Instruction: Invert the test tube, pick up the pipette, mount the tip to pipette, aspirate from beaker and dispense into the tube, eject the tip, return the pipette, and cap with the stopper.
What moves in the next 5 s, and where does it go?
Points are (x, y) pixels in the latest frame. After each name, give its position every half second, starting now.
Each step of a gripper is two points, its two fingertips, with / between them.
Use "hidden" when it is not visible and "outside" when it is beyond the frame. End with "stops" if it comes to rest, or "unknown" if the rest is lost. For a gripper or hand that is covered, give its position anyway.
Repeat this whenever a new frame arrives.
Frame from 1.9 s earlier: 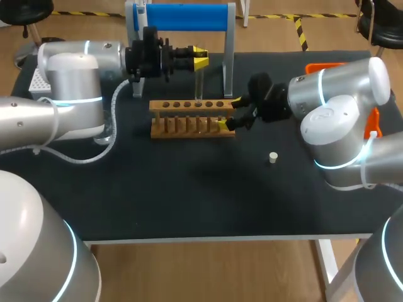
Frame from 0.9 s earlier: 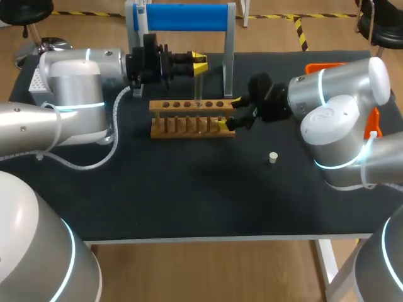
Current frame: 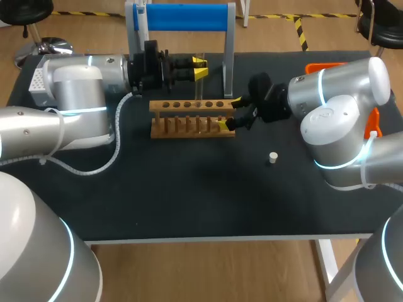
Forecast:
clear glass test tube: (199, 84) (199, 87) (199, 89) (198, 91) (198, 93) (198, 95) stops
robot's left gripper: (207, 64)/(208, 69) (207, 67)/(207, 72) (206, 70)/(207, 75) (205, 73)/(206, 77) (205, 75)/(206, 80) (205, 77)/(206, 82) (205, 78)/(206, 83) (206, 73)/(208, 90) (184, 66)/(186, 84) (155, 62)/(158, 82) (154, 63)/(158, 83)

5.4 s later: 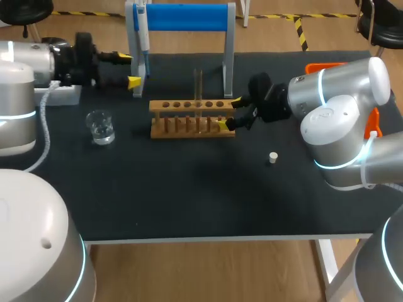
robot's left gripper: (131, 60)/(140, 78) (76, 63)/(93, 74) (46, 71)/(69, 78) (31, 75)/(56, 80) (30, 75)/(55, 80) (30, 75)/(55, 80) (26, 72)/(52, 77) (28, 68)/(54, 72) (36, 65)/(61, 70) (41, 67)/(67, 71) (45, 69)/(67, 72)

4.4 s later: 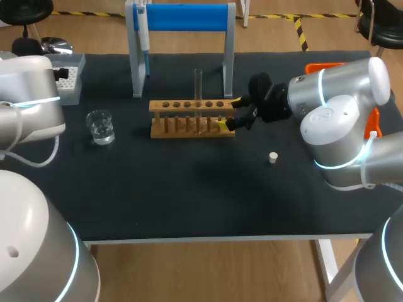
robot's left gripper: (41, 66)/(66, 71) (44, 69)/(68, 72) (49, 68)/(67, 71) (50, 67)/(65, 69) (52, 67)/(63, 69) (52, 67)/(63, 69) (52, 67)/(63, 69) (52, 68)/(63, 69) (56, 68)/(59, 69) (57, 68)/(59, 69) (56, 65)/(58, 66)

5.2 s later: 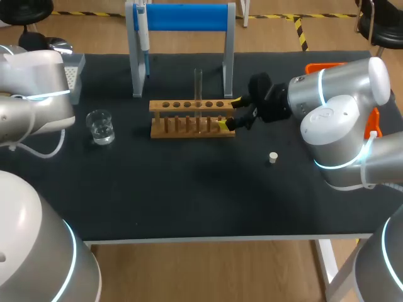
blue pipette tip: hidden hidden hidden hidden (87, 56) (89, 59) (92, 63) (126, 75) (152, 79) (163, 75) (166, 73)
robot's left gripper: (56, 62)/(58, 63) (54, 58)/(56, 58) (53, 52)/(55, 53) (67, 42)/(69, 43) (89, 49)/(90, 50) (80, 49)/(81, 50) (92, 54)/(92, 55) (133, 66)/(134, 68) (159, 70)/(159, 71) (170, 63)/(171, 65) (174, 62)/(175, 64)

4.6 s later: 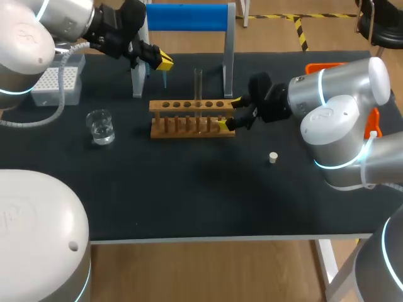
robot's right gripper: (218, 124)/(229, 107) (218, 124)/(229, 107) (218, 124)/(229, 107) (222, 125)/(231, 104) (233, 129)/(236, 104) (210, 116)/(210, 89) (193, 96)/(192, 78) (177, 84)/(176, 73) (169, 80)/(168, 70) (164, 78)/(164, 68) (159, 78)/(158, 68)

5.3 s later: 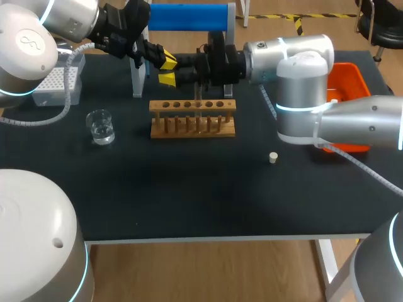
blue pipette tip: (168, 72) (168, 72) (171, 74) (205, 92) (237, 106) (270, 119) (290, 128) stops
robot's left gripper: (175, 62)/(175, 64) (175, 62)/(175, 63) (173, 57)/(177, 69) (172, 52)/(178, 75) (172, 52)/(178, 75) (172, 52)/(178, 75) (172, 52)/(178, 75) (172, 52)/(178, 75) (166, 50)/(174, 72) (133, 40)/(149, 58) (120, 44)/(145, 56)
robot's right gripper: (156, 77)/(155, 68) (155, 74)/(155, 73) (158, 76)/(158, 75) (191, 91)/(191, 90) (240, 108)/(239, 107) (273, 124)/(272, 123) (277, 128)/(277, 126) stops

